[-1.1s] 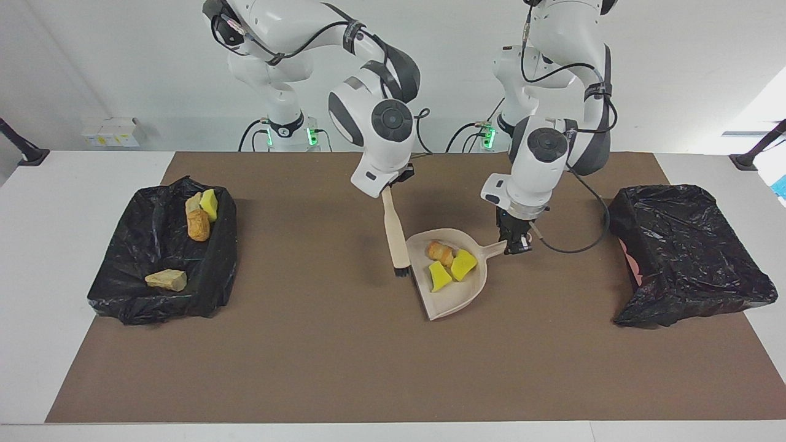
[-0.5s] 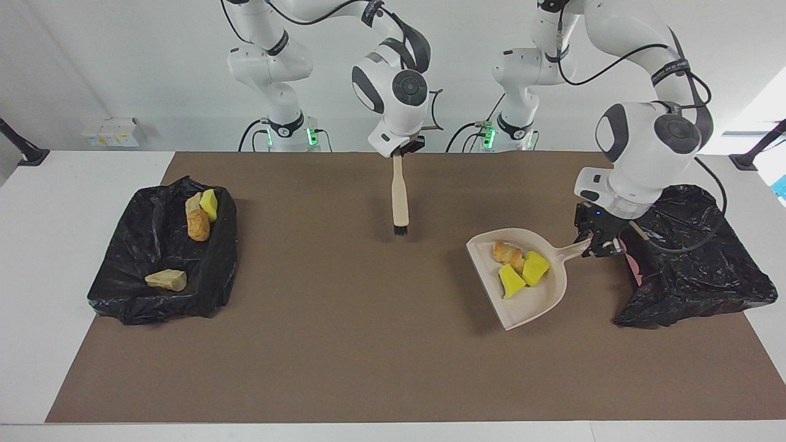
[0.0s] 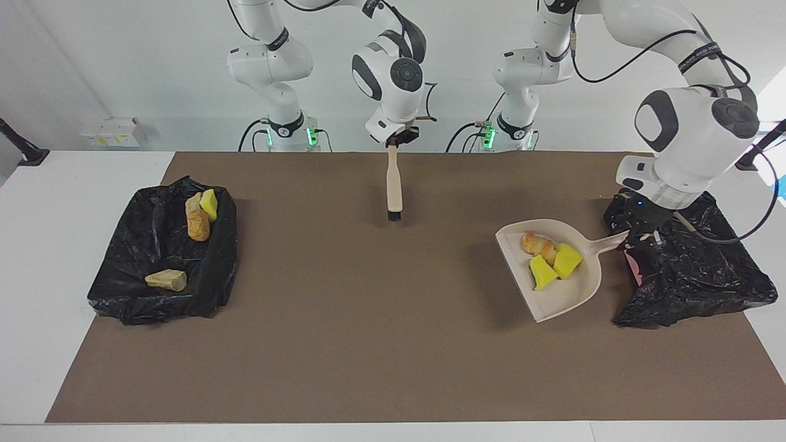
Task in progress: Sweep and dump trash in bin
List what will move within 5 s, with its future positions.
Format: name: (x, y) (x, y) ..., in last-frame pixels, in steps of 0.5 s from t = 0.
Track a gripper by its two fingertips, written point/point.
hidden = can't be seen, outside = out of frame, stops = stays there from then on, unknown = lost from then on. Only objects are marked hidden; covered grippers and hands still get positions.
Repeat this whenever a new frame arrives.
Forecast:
beige dustpan: (554, 266) (622, 241) (694, 230) (730, 232) (753, 212) (763, 200) (682, 222) (651, 230) (574, 243) (517, 247) (459, 257)
piece of bread: (538, 247) (605, 224) (671, 216) (683, 226) (679, 229) (667, 234) hidden hidden (664, 238) stops
yellow sponge wedge: (542, 273) (611, 247) (680, 238) (689, 249) (690, 254) (689, 253) (694, 251) stops
yellow sponge block: (566, 260) (635, 237) (706, 224) (722, 229) (707, 238) stops
robot's left gripper: (649, 230)/(657, 241) (722, 204)/(731, 213) (775, 193)/(784, 203) outside outside outside (745, 175)/(756, 184) (683, 186)/(695, 194) (602, 192)/(615, 198) (514, 185)/(527, 188) (449, 195)/(461, 198)
robot's right gripper: (382, 140)/(390, 140) (379, 145)/(387, 145) (380, 148)/(387, 148) (381, 148)/(388, 148) (382, 154)/(397, 154) (356, 176)/(385, 178) (331, 182)/(365, 185) (291, 180)/(329, 184) (215, 163)/(258, 169) (185, 143)/(229, 151) (175, 138)/(218, 147)

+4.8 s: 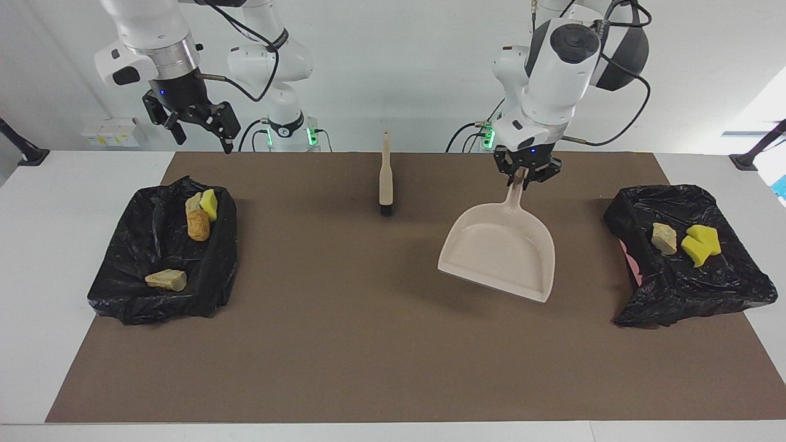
beige dustpan: (499, 246) (417, 270) (402, 284) stops
robot's left gripper: (476, 184)/(489, 187) (424, 216)/(435, 218) (397, 232)/(408, 233) (389, 240)/(411, 239) (429, 255)/(463, 249) (499, 269)/(535, 265) (561, 244)/(600, 244) (583, 211)/(624, 212) (584, 190)/(625, 192) (583, 184)/(625, 185) (594, 176)/(637, 177)

